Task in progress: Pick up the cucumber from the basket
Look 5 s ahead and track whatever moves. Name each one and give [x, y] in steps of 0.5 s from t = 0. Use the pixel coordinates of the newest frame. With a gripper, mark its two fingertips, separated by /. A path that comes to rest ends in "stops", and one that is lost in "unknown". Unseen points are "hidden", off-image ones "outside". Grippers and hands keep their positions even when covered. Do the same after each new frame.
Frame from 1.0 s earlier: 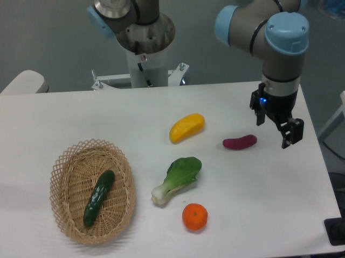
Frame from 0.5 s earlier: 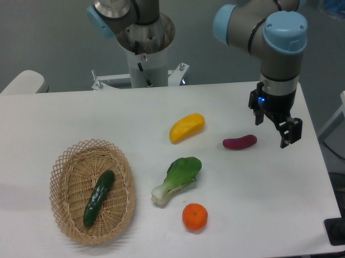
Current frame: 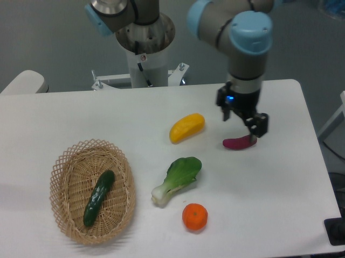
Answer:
dark green cucumber: [99, 198] [99, 198] [99, 198] [99, 198] [99, 198] [99, 198] [99, 198] [100, 200] [102, 202] [139, 194] [211, 173]
gripper: [257, 140]/[233, 121] [192, 145]/[163, 134] [139, 166]/[109, 159] [113, 184]/[84, 175] [109, 196]/[82, 186] [110, 200]/[84, 189] [111, 201]/[85, 191] [104, 201]/[93, 196] [102, 203]/[94, 200] [133, 198]/[125, 195] [215, 173]/[207, 169]

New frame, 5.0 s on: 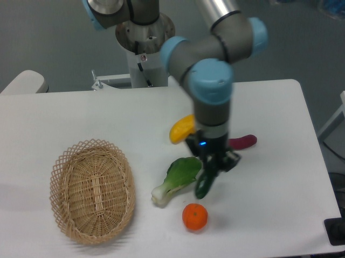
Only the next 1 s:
dark green cucumber: [211, 173] [251, 156] [255, 155]
gripper: [215, 173]/[207, 169] [258, 156]/[250, 151] [260, 158]/[252, 152]

